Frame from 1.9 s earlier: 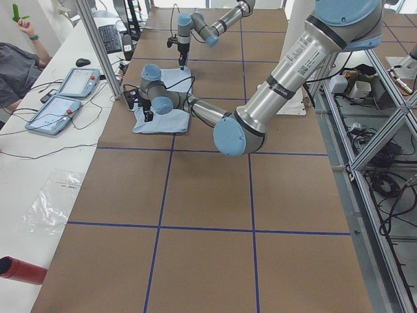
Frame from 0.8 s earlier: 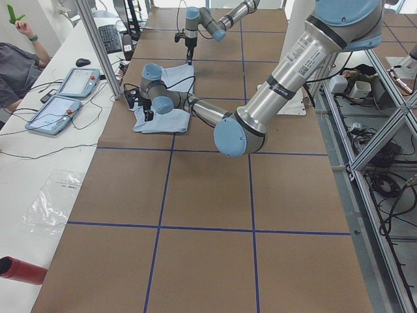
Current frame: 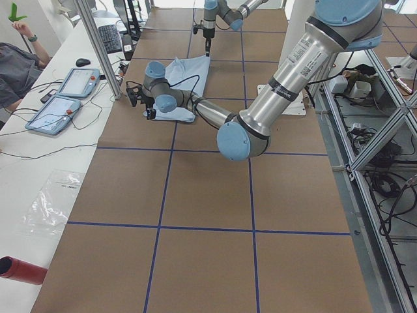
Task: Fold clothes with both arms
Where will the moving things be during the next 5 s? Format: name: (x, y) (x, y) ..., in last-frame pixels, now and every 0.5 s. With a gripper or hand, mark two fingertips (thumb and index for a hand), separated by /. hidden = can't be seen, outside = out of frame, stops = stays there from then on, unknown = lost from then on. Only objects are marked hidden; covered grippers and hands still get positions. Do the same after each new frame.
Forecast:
light blue shirt: (180, 89) (200, 81) (212, 77) (219, 77) (225, 76) (224, 77) (224, 77) (223, 77) (222, 78) (216, 83) (209, 87)
person's hand: (16, 23)/(12, 24) (17, 23)/(13, 24) (18, 24)/(14, 24) (18, 24)/(14, 25) (18, 24)/(14, 25) (18, 23)/(14, 24) (18, 23)/(14, 24) (20, 23)/(17, 23) (22, 23)/(19, 23) stops
robot's left gripper: (149, 119)/(143, 105) (150, 119)/(144, 105) (152, 119)/(146, 104) (157, 116)/(152, 102) (184, 103)/(180, 90) (206, 101)/(201, 90) (207, 106)/(203, 97) (208, 106)/(204, 99) (207, 105)/(206, 103) (196, 105)/(196, 105) (172, 109)/(172, 109)
robot's right gripper: (209, 56)/(209, 56) (235, 54)/(235, 54) (261, 55)/(261, 55) (263, 58)/(262, 57) (239, 58)/(237, 55) (227, 55)/(225, 51) (224, 56)/(223, 51) stops

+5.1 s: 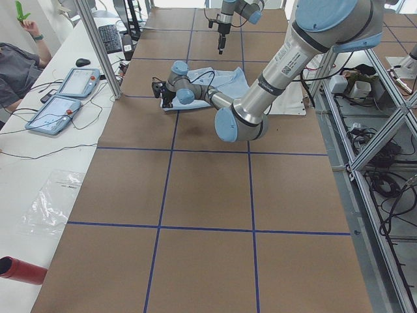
light blue shirt: (207, 89) (203, 89) (199, 90) stops
robot's left gripper: (166, 108)/(166, 108) (152, 102)/(152, 101) (150, 102)/(149, 102) (149, 105)/(147, 93) (158, 106)/(157, 91) (164, 107)/(162, 92) (165, 108)/(163, 94) (167, 110)/(165, 96) (169, 111)/(167, 97) (171, 111)/(169, 98) (172, 111)/(171, 97)
robot's right gripper: (221, 55)/(220, 50) (219, 54)/(218, 50) (218, 55)/(218, 50) (216, 57)/(215, 52) (221, 65)/(220, 59) (229, 79)/(225, 73) (229, 85)/(225, 78) (230, 87)/(225, 79) (230, 87)/(225, 79) (229, 85)/(224, 77) (228, 80)/(224, 71)

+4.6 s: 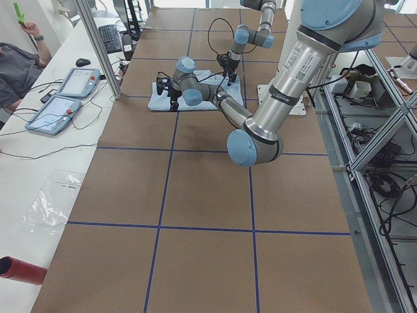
green-handled reacher stick: (25, 28) (26, 28) (27, 29) (28, 29) (30, 29) (32, 29) (33, 30) (35, 30) (40, 32) (44, 33) (48, 36)
person's hand: (25, 23)/(21, 24) (26, 23)/(22, 24) (28, 23)/(23, 24) (30, 23)/(25, 24) (31, 24)/(27, 24) (33, 24)/(29, 25) (36, 25)/(31, 25) (39, 25)/(35, 25) (44, 27)/(40, 27) (49, 29)/(45, 28) (54, 32)/(51, 31)
robot's left gripper: (171, 111)/(169, 98) (173, 111)/(171, 97) (173, 110)/(172, 96) (173, 109)/(172, 95) (173, 111)/(171, 97) (173, 111)/(171, 97) (173, 109)/(171, 95) (176, 109)/(174, 95) (177, 109)/(175, 95) (178, 105)/(177, 91) (202, 100)/(200, 86)
robot's right gripper: (229, 85)/(224, 77) (229, 77)/(224, 69) (231, 66)/(227, 58) (223, 72)/(219, 64) (216, 80)/(212, 71) (218, 82)/(214, 73) (216, 80)/(212, 71) (209, 64)/(205, 55) (204, 56)/(200, 47) (202, 59)/(198, 51) (208, 59)/(206, 53)

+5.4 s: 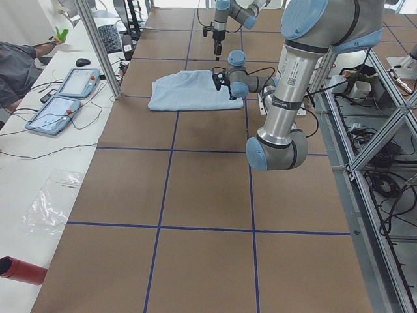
green-handled reacher stick: (49, 41) (55, 34) stops
person's hand: (58, 40)/(59, 37) (69, 32)/(70, 30) (74, 30)/(75, 28) stops
robot's left gripper: (228, 99)/(224, 86) (244, 104)/(240, 93) (245, 108)/(242, 98) (245, 108)/(242, 101) (245, 108)/(242, 101) (242, 107)/(239, 101) (241, 108)/(239, 102) (241, 107)/(239, 102) (240, 104)/(240, 103) (238, 101)/(238, 100) (237, 101)/(237, 100)
robot's right gripper: (217, 61)/(215, 55) (221, 62)/(220, 56) (221, 62)/(220, 56) (221, 62)/(220, 56) (221, 62)/(220, 56) (221, 62)/(220, 56) (221, 63)/(220, 56) (221, 63)/(220, 56) (221, 63)/(220, 56) (223, 65)/(224, 59) (231, 75)/(235, 69)

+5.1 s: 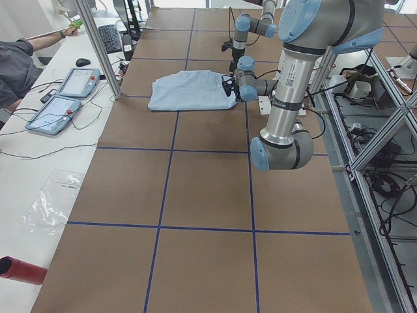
light blue shirt: (194, 91) (194, 91) (194, 91) (194, 91) (194, 91) (194, 91) (194, 91) (194, 91) (194, 91) (196, 90) (203, 91)
robot's left gripper: (237, 101)/(237, 101) (237, 102)/(237, 101) (237, 102)/(237, 101) (237, 102)/(237, 101) (237, 102)/(237, 101) (237, 102)/(237, 101) (237, 102)/(237, 102) (237, 103)/(236, 102) (236, 102)/(236, 102) (236, 98)/(236, 98) (241, 91)/(241, 91)
robot's right gripper: (232, 77)/(238, 71) (234, 81)/(241, 74) (234, 84)/(242, 77) (235, 84)/(243, 77) (237, 85)/(244, 78) (238, 85)/(243, 80) (239, 84)/(242, 81) (239, 83)/(239, 82) (238, 82)/(238, 82) (237, 79)/(237, 79) (242, 74)/(242, 74)

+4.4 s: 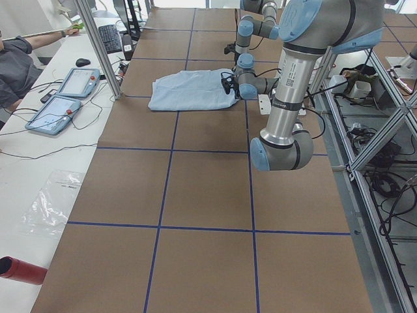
light blue shirt: (195, 90) (203, 91) (210, 91) (210, 92) (211, 92) (208, 93) (204, 93) stops
robot's left gripper: (236, 99)/(236, 99) (240, 92)/(240, 92) (251, 89)/(251, 88) (256, 88)/(256, 87) (240, 86)/(240, 86) (217, 84)/(217, 83) (196, 86)/(196, 86) (189, 89)/(189, 89) (186, 90)/(186, 90) (182, 94)/(179, 88) (177, 101)/(169, 89)
robot's right gripper: (237, 79)/(237, 79) (241, 75)/(241, 75) (256, 73)/(256, 73) (258, 70)/(258, 70) (238, 69)/(238, 69) (219, 67)/(219, 67) (201, 67)/(201, 67) (191, 72)/(191, 72) (190, 74)/(190, 74) (188, 75)/(189, 74) (182, 74)/(188, 70)

